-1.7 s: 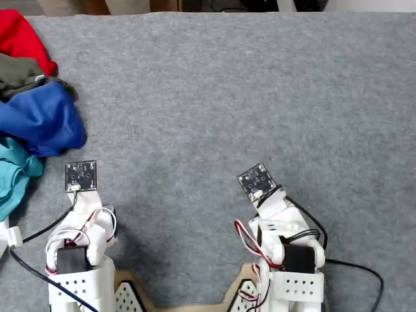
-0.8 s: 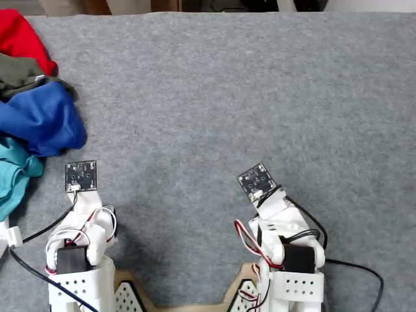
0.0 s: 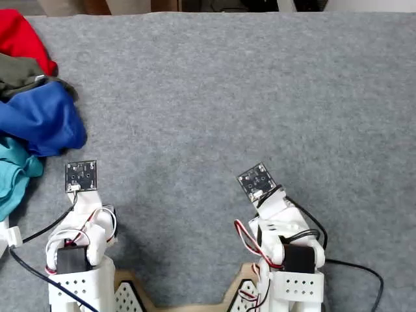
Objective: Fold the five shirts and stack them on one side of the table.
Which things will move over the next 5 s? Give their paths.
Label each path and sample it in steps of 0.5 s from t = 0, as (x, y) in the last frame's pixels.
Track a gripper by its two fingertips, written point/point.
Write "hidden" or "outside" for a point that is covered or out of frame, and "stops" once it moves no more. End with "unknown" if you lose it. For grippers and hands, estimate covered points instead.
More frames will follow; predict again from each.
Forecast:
left gripper: (104, 220)/(98, 220) (104, 220)/(98, 220) (104, 220)/(98, 220) (104, 220)/(98, 220) (104, 220)/(98, 220) (104, 220)/(98, 220) (104, 220)/(98, 220) (104, 220)/(98, 220) (104, 220)/(98, 220) (84, 194)/(77, 194) (44, 172)/(34, 175)
right gripper: (268, 220)/(274, 216) (268, 220)/(274, 216) (268, 220)/(274, 216) (268, 220)/(274, 216) (268, 220)/(274, 216) (268, 220)/(274, 216) (268, 220)/(274, 216) (268, 220)/(274, 216) (270, 187)/(278, 183) (266, 177)/(278, 171) (265, 180)/(279, 175)

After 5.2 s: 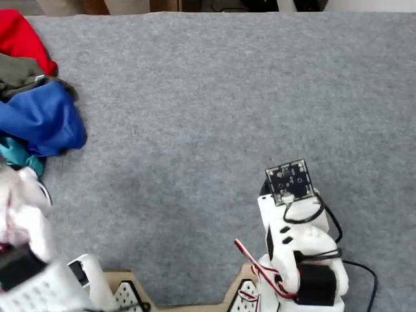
blue shirt: (42, 119) (42, 119) (42, 119) (42, 119) (58, 109) (141, 112) (166, 130) (169, 138) stops
left gripper: (26, 169)/(14, 173) (18, 148)/(5, 155) (16, 128)/(1, 140) (13, 119)/(3, 127) (51, 77)/(45, 80) (141, 77)/(134, 77) (170, 96)/(147, 96) (139, 113)/(106, 116) (109, 141)/(79, 143) (98, 146)/(77, 147) (95, 134)/(77, 137)
right gripper: (267, 180)/(281, 175) (273, 158)/(288, 155) (267, 145)/(283, 143) (253, 146)/(269, 142) (253, 146)/(269, 142) (291, 140)/(307, 141) (303, 142)/(319, 145) (270, 142)/(288, 142) (210, 141)/(231, 136) (194, 144)/(209, 139) (190, 129)/(198, 126)

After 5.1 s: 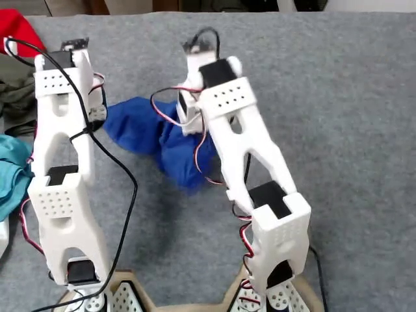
blue shirt: (168, 136) (194, 85) (219, 65) (175, 105) (178, 111) (181, 117) (183, 121) (183, 121) (183, 121) (182, 120) (180, 119)
left gripper: (95, 131)/(77, 134) (83, 124)/(65, 128) (47, 121)/(32, 128) (13, 133)/(5, 143) (45, 148)/(33, 158) (76, 163)/(60, 172) (100, 160)/(82, 172) (108, 140)/(91, 157) (105, 139)/(93, 151) (97, 136)/(91, 141) (91, 121)/(86, 125)
right gripper: (190, 125)/(196, 123) (210, 56)/(219, 53) (242, 17)/(255, 12) (188, 66)/(200, 61) (206, 77)/(219, 75) (224, 89)/(238, 90) (248, 90)/(264, 95) (275, 80)/(293, 89) (283, 81)/(301, 89) (280, 82)/(298, 89) (262, 89)/(283, 93)

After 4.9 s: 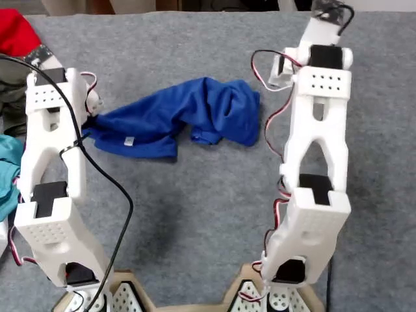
blue shirt: (180, 120) (178, 119) (176, 118) (174, 111) (182, 93) (187, 90) (206, 159) (251, 172) (264, 167) (268, 163) (269, 162)
left gripper: (92, 122)/(86, 127) (89, 116)/(83, 121) (89, 116)/(83, 121) (84, 110)/(78, 113) (67, 76)/(61, 79) (40, 47)/(33, 49) (15, 206)/(4, 178) (53, 192)/(36, 180) (93, 160)/(71, 157) (141, 170)/(118, 167) (192, 196)/(167, 192)
right gripper: (276, 82)/(295, 87) (220, 113)/(241, 112) (215, 111)/(227, 110) (230, 84)/(237, 82) (255, 40)/(264, 37) (282, 10)/(293, 7) (300, 68)/(310, 67) (271, 102)/(279, 101) (293, 97)/(301, 98) (326, 93)/(341, 95) (368, 110)/(386, 116)

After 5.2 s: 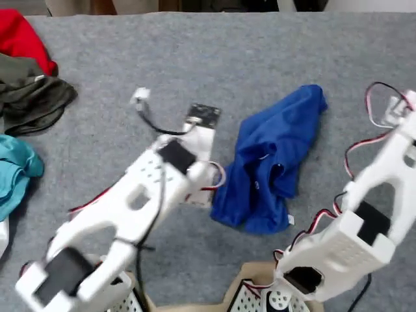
blue shirt: (269, 162) (269, 162) (268, 159) (265, 154) (263, 148) (250, 144) (237, 140) (222, 132) (203, 119) (187, 113) (175, 115)
left gripper: (211, 205)/(185, 201) (225, 213)/(206, 207) (222, 195)/(209, 190) (209, 161)/(200, 157) (196, 126)/(190, 124) (180, 112)/(173, 111) (163, 97)/(156, 97) (144, 80)/(138, 82) (120, 56)/(114, 58) (99, 37)/(92, 40) (89, 35)/(83, 39)
right gripper: (387, 122)/(406, 129) outside outside outside (357, 123)/(374, 131) (324, 128)/(342, 134) (290, 132)/(310, 137) (271, 132)/(289, 135) (287, 107)/(302, 112) (288, 98)/(304, 99) (235, 155)/(251, 139)

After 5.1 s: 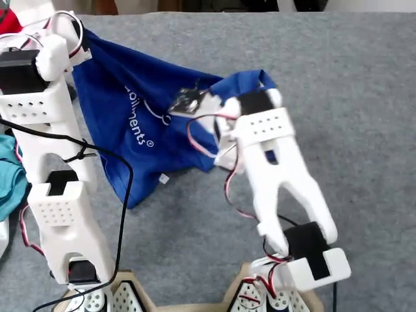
blue shirt: (172, 115) (172, 115) (172, 115) (172, 115) (172, 115) (172, 112) (185, 103) (193, 132) (200, 161) (218, 160) (240, 130)
left gripper: (87, 35)/(81, 38) (87, 36)/(80, 39) (86, 36)/(79, 40) (86, 36)/(79, 40) (85, 36)/(79, 40) (81, 35)/(75, 38) (73, 27)/(67, 31) (48, 53)/(41, 56) (22, 79)/(15, 81) (14, 86)/(7, 88) (27, 72)/(20, 73)
right gripper: (225, 166)/(240, 147) (203, 175)/(217, 155) (200, 171)/(210, 158) (205, 164)/(209, 159) (219, 148)/(224, 142) (261, 95)/(267, 91) (328, 43)/(336, 39) (358, 62)/(366, 58) (387, 81)/(397, 76) (407, 97)/(415, 92) (412, 105)/(415, 101)

